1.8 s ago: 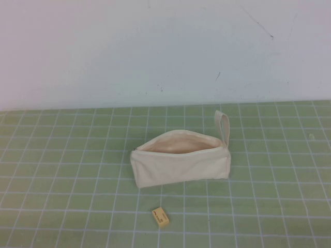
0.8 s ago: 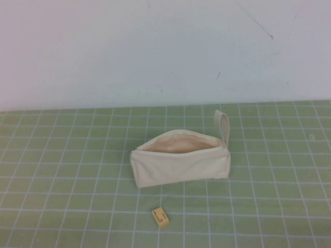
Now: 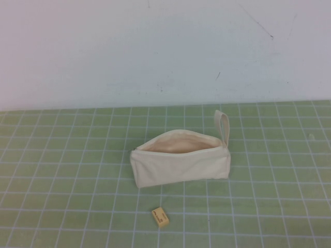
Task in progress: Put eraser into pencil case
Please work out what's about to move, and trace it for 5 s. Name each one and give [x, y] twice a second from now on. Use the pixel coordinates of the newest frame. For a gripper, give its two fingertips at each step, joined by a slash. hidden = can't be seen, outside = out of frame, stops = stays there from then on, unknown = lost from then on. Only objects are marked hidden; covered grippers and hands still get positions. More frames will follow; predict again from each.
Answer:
robot's left gripper: outside outside [74, 216]/[74, 216] [133, 225]/[133, 225] [159, 209]/[166, 216] [151, 209]/[164, 224] [156, 212]/[164, 222] [158, 200]/[168, 210] [200, 150]/[212, 158] [193, 141]/[204, 149] [184, 139]/[200, 151]

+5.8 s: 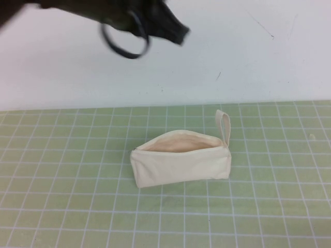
robot's left gripper: [157, 14]/[157, 14] [105, 99]/[105, 99] [82, 181]/[82, 181] [42, 170]/[42, 170] outside outside outside stops

